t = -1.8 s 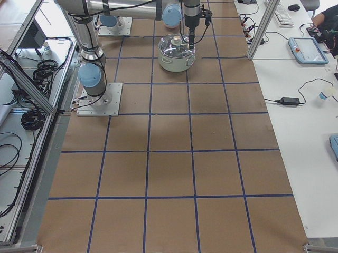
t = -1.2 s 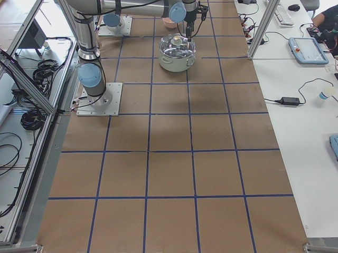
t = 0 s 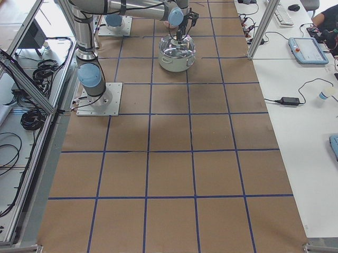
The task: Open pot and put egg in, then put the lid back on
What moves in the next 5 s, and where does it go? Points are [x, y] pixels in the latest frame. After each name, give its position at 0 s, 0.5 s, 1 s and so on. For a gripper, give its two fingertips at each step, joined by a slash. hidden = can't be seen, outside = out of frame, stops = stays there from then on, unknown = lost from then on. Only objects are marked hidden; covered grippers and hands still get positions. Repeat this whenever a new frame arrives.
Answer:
glass pot lid: [177, 45] [177, 45] [177, 45] [177, 45] [177, 45] [178, 44] [180, 43] [182, 42] [186, 46] [191, 51] [193, 53]
robot's left gripper: [176, 8]/[173, 14] [174, 13]/[168, 17] [174, 14]/[167, 19] [175, 15]/[168, 19] [176, 16]/[168, 19] [178, 18]/[169, 20] [178, 18]/[169, 21] stops
robot's right gripper: [184, 35]/[180, 44] [181, 38]/[177, 46] [181, 38]/[177, 46] [181, 37]/[176, 45] [180, 38]/[176, 44] [180, 39]/[177, 43] [183, 37]/[180, 41] [187, 36]/[184, 41] [193, 38]/[191, 43] [197, 44]/[195, 50] [197, 47]/[196, 53]

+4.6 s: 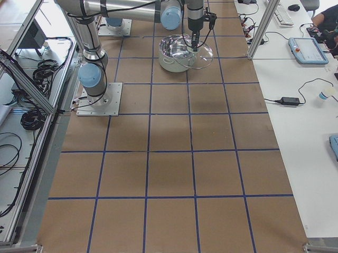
robot's left gripper: [176, 20]/[168, 23] [176, 20]/[168, 23] [175, 21]/[169, 23] [174, 22]/[169, 23] [174, 21]/[170, 23] [175, 17]/[171, 19] [180, 6]/[177, 9] [186, 7]/[183, 9] [187, 20]/[185, 23] [184, 35]/[183, 39] [185, 42]/[184, 46]

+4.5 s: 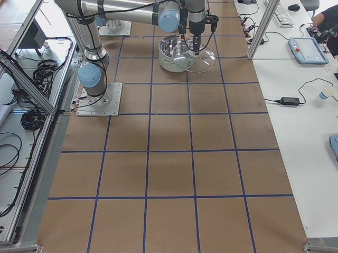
glass pot lid: [194, 56] [194, 57] [193, 57] [193, 56] [193, 54] [193, 52] [193, 46] [192, 41] [187, 41] [182, 42] [178, 43]
brown egg: [185, 36] [187, 40] [188, 44] [188, 47] [187, 50] [187, 53] stops
robot's left gripper: [184, 35]/[183, 39] [185, 42]/[184, 46] [188, 45]/[186, 49] [189, 43]/[187, 49] [190, 29]/[189, 35] [181, 7]/[181, 13] outside outside outside stops
robot's right gripper: [198, 49]/[197, 55] [198, 50]/[197, 55] [198, 50]/[197, 56] [198, 50]/[197, 56] [198, 49]/[197, 55] [197, 46]/[196, 51] [196, 37]/[195, 42] [196, 33]/[195, 39] [192, 33]/[191, 38] [185, 35]/[184, 40] [181, 36]/[180, 41]

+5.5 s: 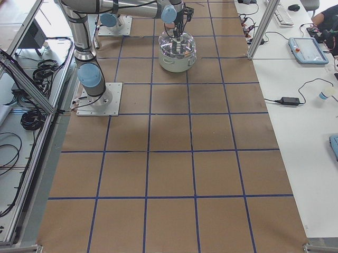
robot's right gripper: [181, 36]/[179, 41] [180, 37]/[178, 41] [180, 37]/[178, 42] [180, 37]/[178, 42] [181, 37]/[179, 42] [182, 36]/[179, 42] [187, 35]/[184, 42] [198, 35]/[195, 45] [197, 40]/[196, 50] [192, 41]/[191, 51] [186, 40]/[185, 50]

